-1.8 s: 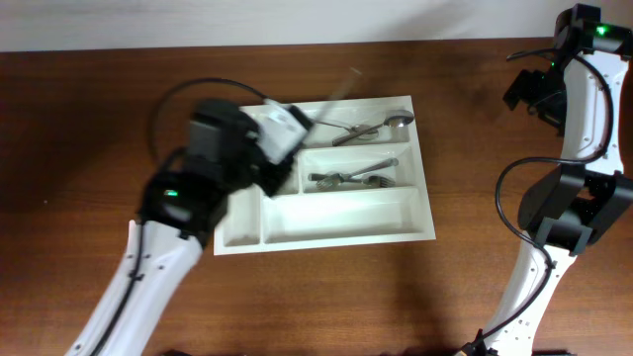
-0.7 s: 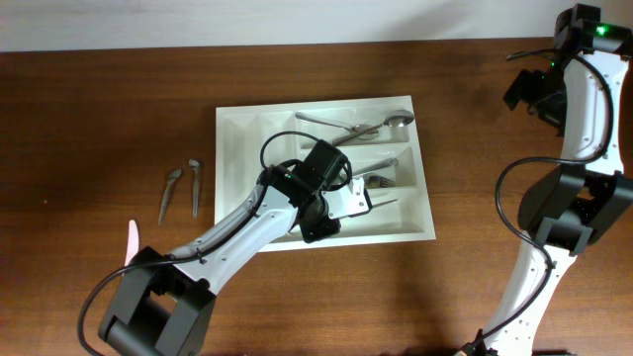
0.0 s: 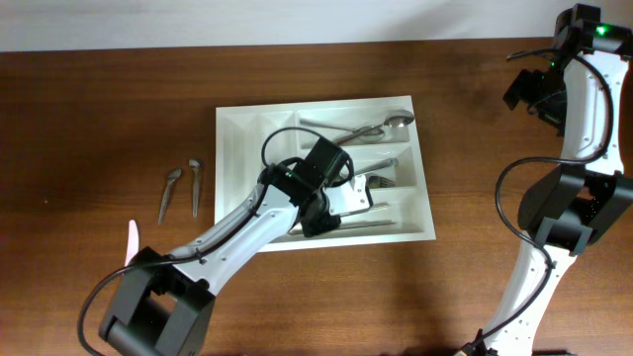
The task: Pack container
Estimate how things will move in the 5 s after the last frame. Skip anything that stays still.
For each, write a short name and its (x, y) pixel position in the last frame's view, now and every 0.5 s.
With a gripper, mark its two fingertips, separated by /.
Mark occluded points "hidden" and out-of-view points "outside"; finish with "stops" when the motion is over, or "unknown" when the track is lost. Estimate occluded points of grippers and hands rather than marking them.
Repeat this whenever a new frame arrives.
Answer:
pale pink plastic knife: (128, 262) (128, 262) (128, 262) (128, 262) (128, 262) (128, 262) (128, 262) (129, 262) (132, 261) (135, 259) (136, 177)
robot's left gripper: (325, 200)/(329, 215) (212, 132)/(263, 153) (117, 199)/(172, 189) (119, 256)/(169, 239) (97, 270)/(147, 254) (104, 265)/(154, 256) (118, 276)/(165, 266) (115, 278)/(162, 265) (130, 269)/(151, 263) (137, 264)/(141, 263) (129, 185)/(132, 183)

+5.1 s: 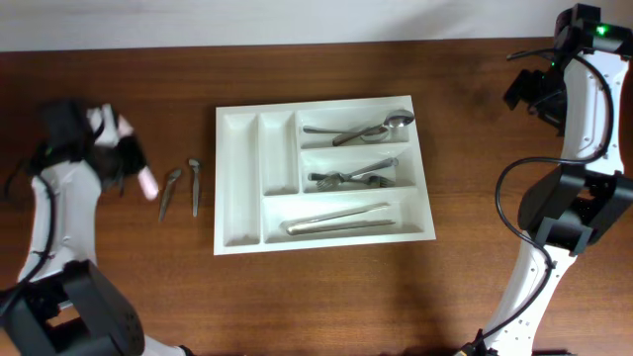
pale pink plastic knife: (136, 156) (255, 126) (230, 142) (237, 154) (243, 165) (245, 169) stops
robot's left gripper: (138, 156)/(141, 155) (252, 121)/(256, 121) (223, 139)/(230, 138) (222, 151)/(236, 150) (169, 175)/(208, 167) (155, 176)/(194, 172) (133, 191)/(171, 184) (141, 201)/(176, 196) (143, 200)/(176, 196) (147, 206)/(179, 202) (161, 202)/(164, 202)

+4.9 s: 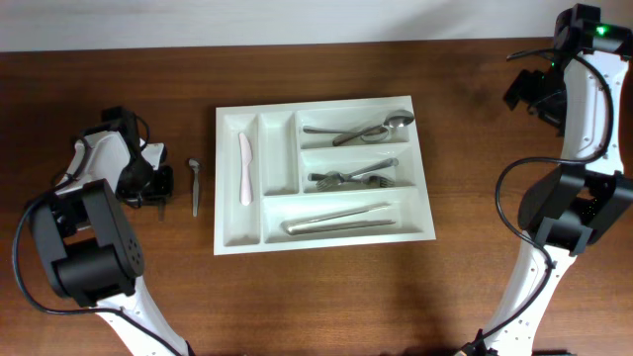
small metal teaspoon: (162, 192) (169, 154) (176, 117) (239, 127) (273, 145) (282, 161) stops
robot's left gripper: (160, 203)/(165, 203) (160, 187)/(160, 187) (180, 124)/(180, 124) (275, 138)/(275, 138) (274, 152)/(274, 152) (265, 170)/(278, 168) (154, 142)/(195, 135) (153, 173)/(191, 168) (170, 186)/(205, 182) (171, 184)/(206, 180) (177, 185)/(211, 181)

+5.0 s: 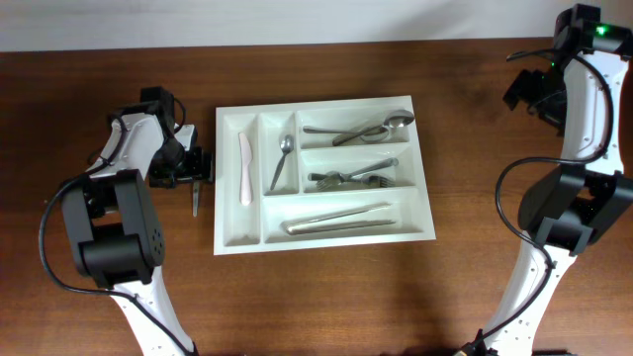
small metal teaspoon: (196, 186) (191, 186) (187, 163) (237, 151) (280, 157) (281, 165) stops
robot's left gripper: (177, 185)/(211, 181) (193, 182)/(196, 182) (188, 167)/(188, 167) (250, 141)/(250, 141) (270, 144)/(278, 143) (251, 141)/(287, 134) (50, 104)/(99, 74) outside/(15, 68) outside/(36, 110) stops
robot's right gripper: (515, 109)/(557, 133) (515, 109)/(557, 133) (515, 109)/(557, 133) (515, 109)/(557, 133) (515, 109)/(557, 133) (514, 109)/(557, 133) (515, 106)/(557, 130) (508, 97)/(551, 122) (498, 73)/(561, 92) (474, 170)/(549, 181) (503, 194)/(580, 206)

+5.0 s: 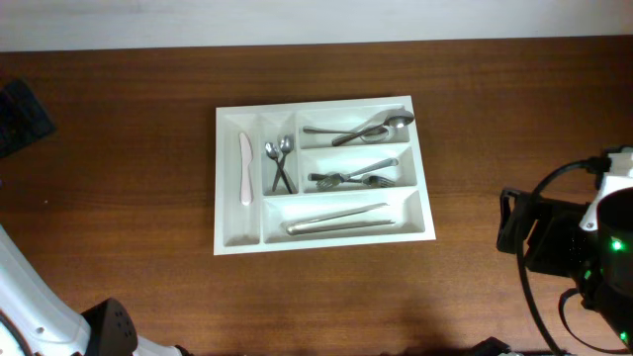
robot's left gripper: outside/(37, 111) outside/(37, 111) outside/(37, 111) outside/(37, 111) outside/(37, 111) outside/(37, 111) outside/(37, 111) outside/(37, 111) outside/(83, 80) (99, 220)/(162, 203) (120, 231)/(176, 216)
robot's right gripper: (503, 194)/(580, 206) (560, 185)/outside (559, 202)/(623, 224) (498, 199)/(552, 211) (471, 206)/(521, 215) (461, 212)/(509, 220) stops

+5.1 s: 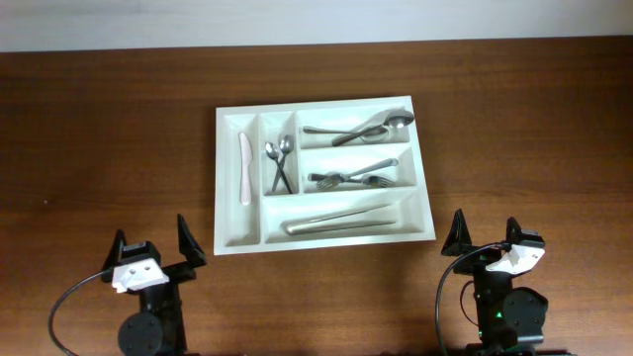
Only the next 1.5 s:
robot's left gripper: (122, 230)/(178, 215) (149, 230)/(202, 223) stops

